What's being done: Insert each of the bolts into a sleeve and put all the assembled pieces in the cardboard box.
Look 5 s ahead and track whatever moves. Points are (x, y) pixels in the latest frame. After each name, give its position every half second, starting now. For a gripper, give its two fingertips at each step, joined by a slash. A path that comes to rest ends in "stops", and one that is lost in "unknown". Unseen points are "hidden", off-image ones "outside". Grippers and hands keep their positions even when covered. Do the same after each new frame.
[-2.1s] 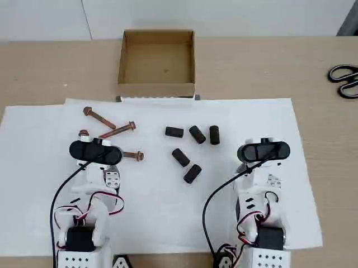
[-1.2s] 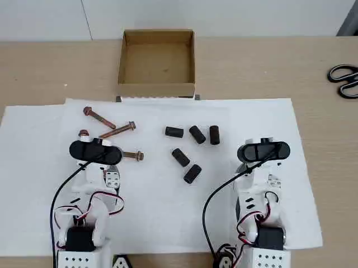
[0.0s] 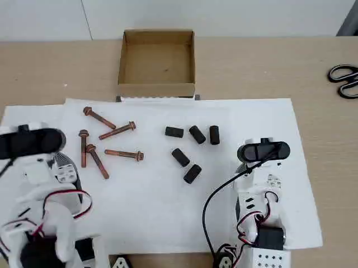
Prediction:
black sleeve: (214, 135) (214, 135) (214, 135) (214, 135) (214, 135) (214, 135) (215, 135) (217, 130) (238, 122) (267, 134) (283, 144)
left gripper: (56, 147)/(62, 147) (62, 149)/(67, 149) (82, 147)/(87, 147) (93, 147)/(101, 148) (92, 150)/(102, 151) (89, 151)/(99, 152) (89, 151)/(99, 152) (88, 148)/(98, 149) (83, 130)/(94, 129) (82, 119)/(95, 112) (86, 125)/(98, 114)
right gripper: (247, 152)/(252, 151) (245, 159)/(249, 157) (256, 156)/(263, 155) (233, 137)/(247, 136) (209, 133)/(227, 131) (205, 134)/(224, 132) (207, 134)/(223, 132) (212, 129)/(223, 127) (232, 121)/(243, 120) (262, 131)/(273, 132) (278, 141)/(288, 144)

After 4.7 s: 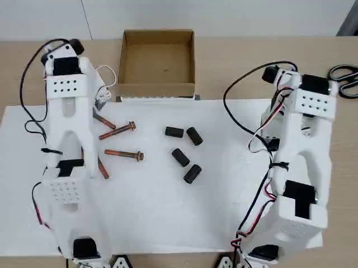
black sleeve: (275, 142) (288, 146) (288, 146) (288, 146) (291, 141) (285, 139) (278, 136) hidden hidden (247, 144) (210, 146)
copper-coloured bolt: (99, 118) (99, 118) (99, 118) (99, 118) (99, 119) (99, 120) (98, 121) (101, 103) (108, 88) (115, 116) (116, 121)
left gripper: (84, 122)/(97, 111) (88, 127)/(99, 116) (90, 126)/(100, 117) (91, 123)/(101, 117) (87, 117)/(92, 112) (88, 119)/(93, 114) (89, 119)/(94, 114) (94, 96)/(100, 93) (102, 76)/(110, 75) (109, 104)/(117, 103) (107, 112)/(116, 109)
right gripper: (270, 139)/(280, 141) (283, 143)/(294, 146) (283, 143)/(294, 146) (283, 143)/(294, 145) (286, 138)/(297, 140) (280, 136)/(291, 138) (273, 133)/(284, 135) (265, 137)/(276, 138) (258, 146)/(269, 147) (241, 146)/(253, 146) (204, 149)/(216, 145)

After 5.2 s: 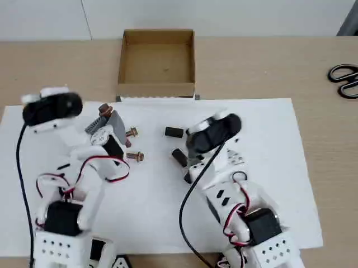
copper-coloured bolt: (115, 125) (124, 133) (136, 141) (145, 145) (155, 157) (161, 165) (163, 167) (173, 162) hidden hidden (167, 63)
left gripper: (105, 114)/(114, 111) (111, 125)/(121, 119) (124, 133)/(135, 127) (135, 138)/(146, 132) (145, 149)/(156, 145) (151, 158)/(162, 155) (136, 151)/(159, 159) (116, 143)/(147, 149) (110, 146)/(121, 148) (107, 147)/(111, 147) (107, 147)/(111, 147)
right gripper: (189, 150)/(200, 145) (166, 170)/(176, 163) (164, 172)/(173, 165) (161, 174)/(171, 167) (161, 176)/(170, 168) (162, 177)/(171, 169) (164, 177)/(173, 169) (175, 146)/(184, 140) (179, 84)/(189, 79) (172, 61)/(181, 56) (166, 61)/(177, 55)

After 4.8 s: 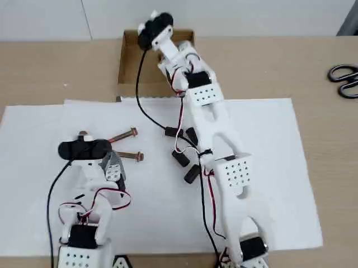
black sleeve: (194, 136) (194, 136) (194, 136) (194, 136) (194, 136) (194, 136) (195, 136) (209, 125) (226, 141) (244, 156) (251, 164)
copper-coloured bolt: (167, 63) hidden (180, 58) stops
left gripper: (107, 147)/(111, 147) (107, 147)/(111, 147) (107, 147)/(111, 147) (107, 147)/(111, 147) (107, 147)/(111, 147) (107, 147)/(111, 147) (107, 147)/(111, 147) (100, 142)/(111, 142) (89, 142)/(103, 141) (78, 141)/(95, 139) (72, 142)/(88, 140)
right gripper: (166, 67)/(176, 61) (165, 52)/(178, 44) (171, 64)/(185, 56) (178, 99)/(194, 92) (182, 133)/(200, 126) (181, 138)/(199, 131) (189, 137)/(199, 132) (202, 126)/(213, 122) (220, 141)/(231, 138) (238, 155)/(249, 153) (245, 163)/(256, 162)

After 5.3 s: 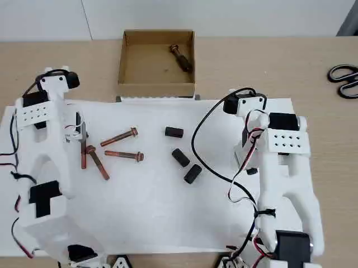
black sleeve: (252, 166) (242, 165) hidden hidden hidden (238, 153) (213, 158) (179, 169) (169, 172) (166, 171) hidden
copper-coloured bolt: (83, 149) (81, 150) (83, 143) (85, 136) (87, 130) (112, 134) (129, 140) (132, 145) (142, 147) (151, 152) (157, 162)
left gripper: (69, 144)/(84, 142) (77, 142)/(84, 141) (79, 135)/(87, 135) (81, 128)/(89, 128) (84, 121)/(92, 121) (107, 122)/(116, 121) (121, 130)/(130, 126) (122, 136)/(132, 131) (130, 138)/(140, 131) (139, 142)/(150, 137) (146, 152)/(157, 149)
right gripper: (246, 165)/(257, 164) (236, 164)/(247, 162) (237, 164)/(248, 161) (238, 163)/(249, 161) (238, 162)/(250, 160) (232, 156)/(244, 154) (207, 161)/(218, 157) (175, 174)/(184, 167) (166, 177)/(175, 170) (162, 176)/(171, 169) (161, 178)/(170, 170)

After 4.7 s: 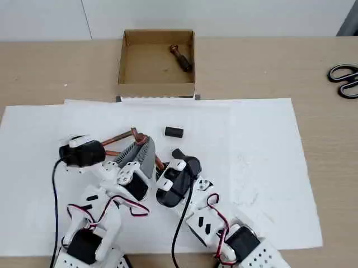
copper-coloured bolt: (151, 152) (161, 168) (163, 174) (166, 174) (173, 172) (181, 170) (184, 124) (187, 79) (181, 62) (172, 65) hidden
left gripper: (140, 142)/(151, 137) (151, 159)/(162, 156) (153, 165)/(164, 162) (154, 166)/(166, 164) (137, 155)/(146, 155) (115, 142)/(120, 142) (115, 145)/(120, 146) (116, 148)/(120, 149) stops
right gripper: (161, 177)/(170, 170) (162, 178)/(171, 171) (161, 179)/(170, 172) (162, 179)/(171, 172) (170, 178)/(179, 171) (179, 177)/(189, 170) (182, 131)/(191, 125) (184, 85)/(194, 80) (179, 69)/(189, 64) (170, 71)/(181, 65) (168, 77)/(182, 70)

